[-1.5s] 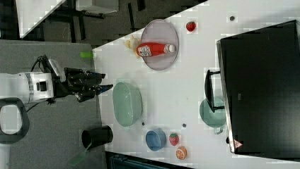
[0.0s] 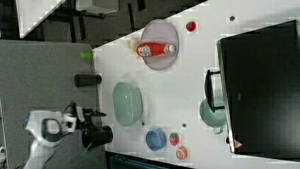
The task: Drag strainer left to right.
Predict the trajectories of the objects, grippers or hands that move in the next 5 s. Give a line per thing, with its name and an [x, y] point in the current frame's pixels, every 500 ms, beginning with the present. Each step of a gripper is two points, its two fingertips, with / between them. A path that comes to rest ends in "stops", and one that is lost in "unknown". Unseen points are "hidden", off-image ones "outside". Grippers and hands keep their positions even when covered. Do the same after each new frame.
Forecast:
green oval strainer: [128, 104] [128, 104] [129, 104] [134, 104] [139, 102] [145, 101] [155, 99] [166, 98] [171, 98] [177, 98] [181, 98]
black robot gripper: [107, 115]/[105, 130] [119, 104]/[121, 120] [130, 99]/[132, 118] [137, 96]/[139, 115] [144, 93]/[145, 113] [150, 90]/[151, 111] [161, 87]/[162, 109] [172, 86]/[174, 109] [171, 89]/[174, 110] [170, 92]/[174, 112] [159, 97]/[165, 116]

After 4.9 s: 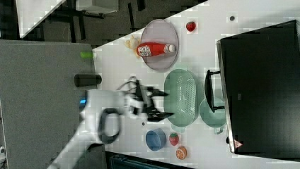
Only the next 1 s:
black robot gripper: [169, 94]/[174, 113] [129, 104]/[138, 125] [105, 109]/[116, 133]

